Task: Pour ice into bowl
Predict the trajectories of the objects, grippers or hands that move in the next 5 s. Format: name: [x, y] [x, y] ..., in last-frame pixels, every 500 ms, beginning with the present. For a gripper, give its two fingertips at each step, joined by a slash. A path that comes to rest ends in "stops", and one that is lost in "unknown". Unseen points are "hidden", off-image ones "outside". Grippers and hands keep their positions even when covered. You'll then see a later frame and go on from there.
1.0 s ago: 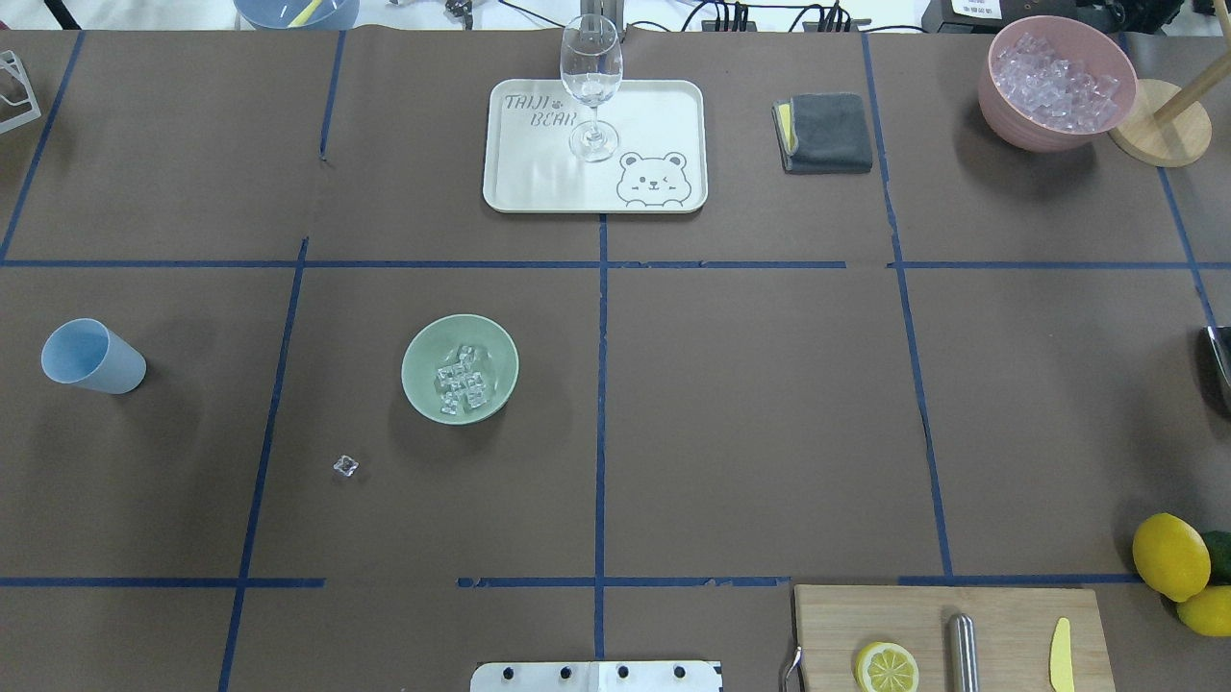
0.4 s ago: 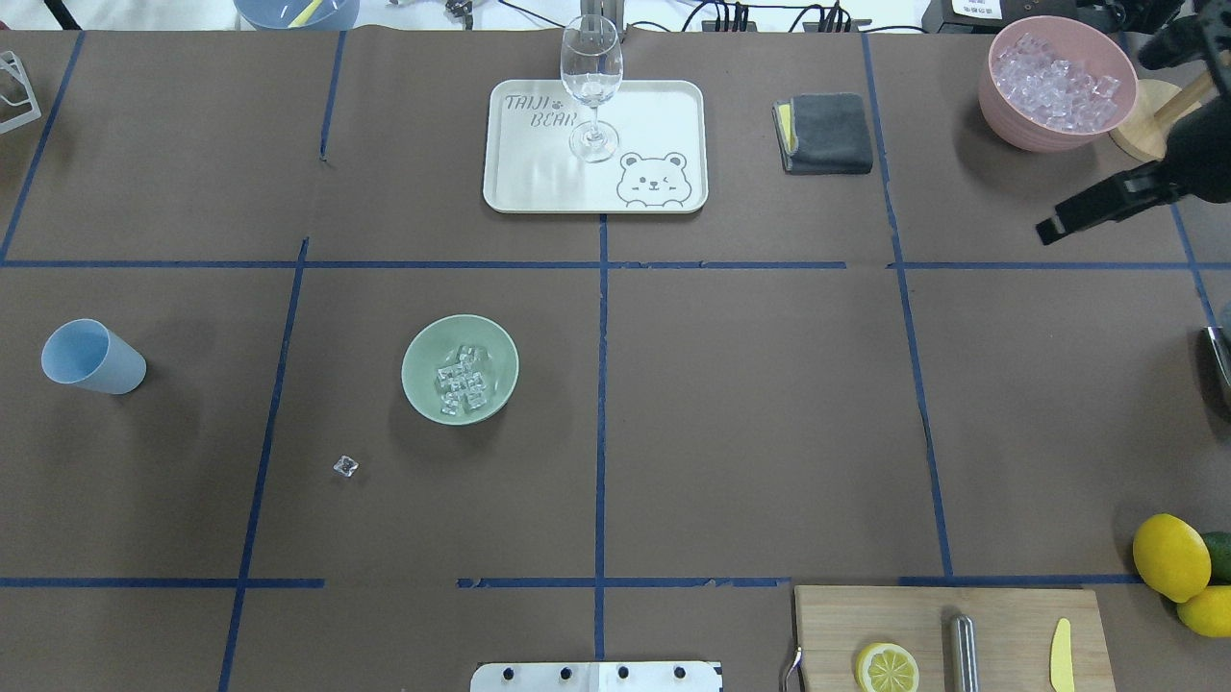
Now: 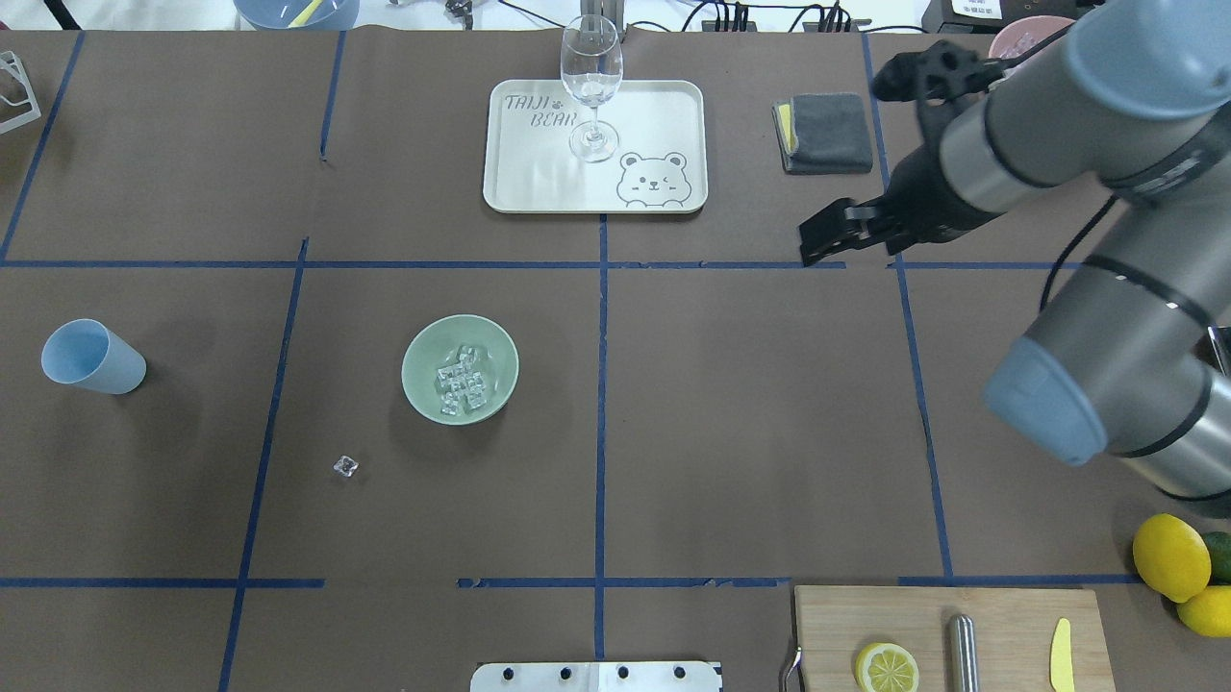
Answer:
green bowl with ice cubes: [460, 369] [460, 369] [460, 369] [458, 364] [456, 358] [448, 346] [546, 316] [678, 285] [838, 310] [994, 350] [1054, 368]
robot's right gripper: [798, 259]/[875, 249] [574, 303]/[656, 305] [500, 335]/[576, 337] [481, 343]/[548, 343] [506, 352]/[518, 352] [504, 342]/[507, 342] [565, 299]/[568, 299] [714, 275]/[717, 275] [890, 300]/[893, 300] [1038, 342]/[1041, 342] [1099, 357]/[1102, 357]

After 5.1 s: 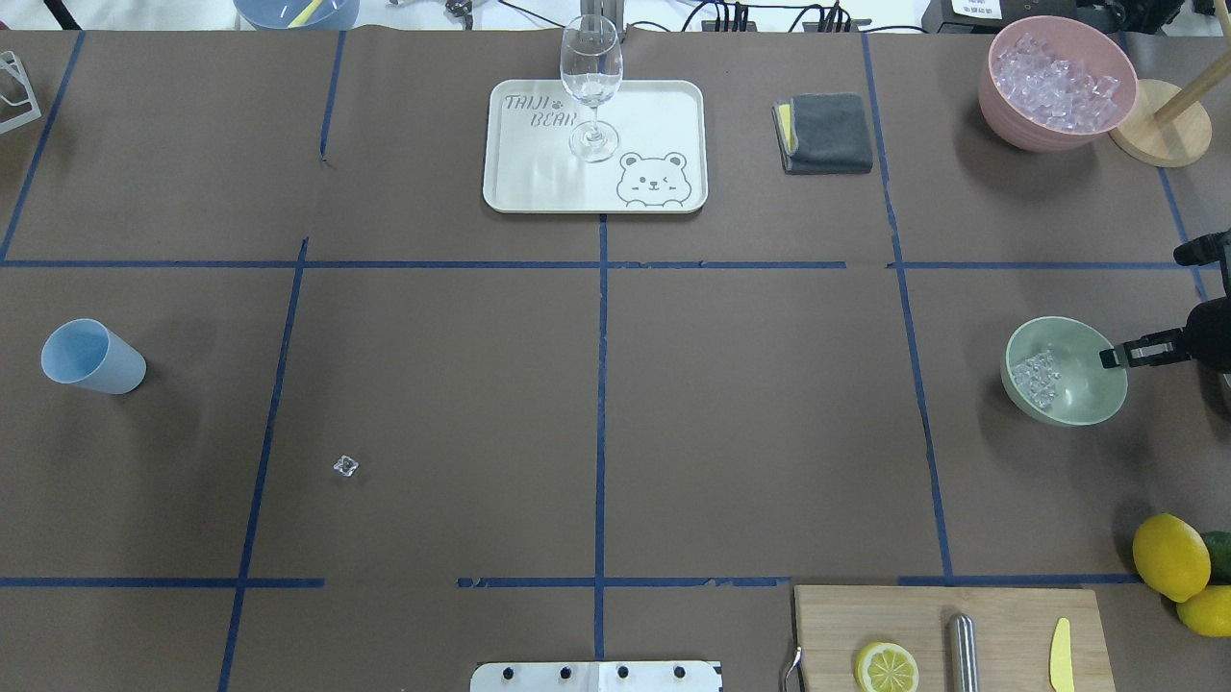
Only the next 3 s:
robot's right gripper: [1102, 359]/[1104, 359] [1101, 361]/[1107, 360] [1113, 340]/[1168, 331] outside outside outside outside

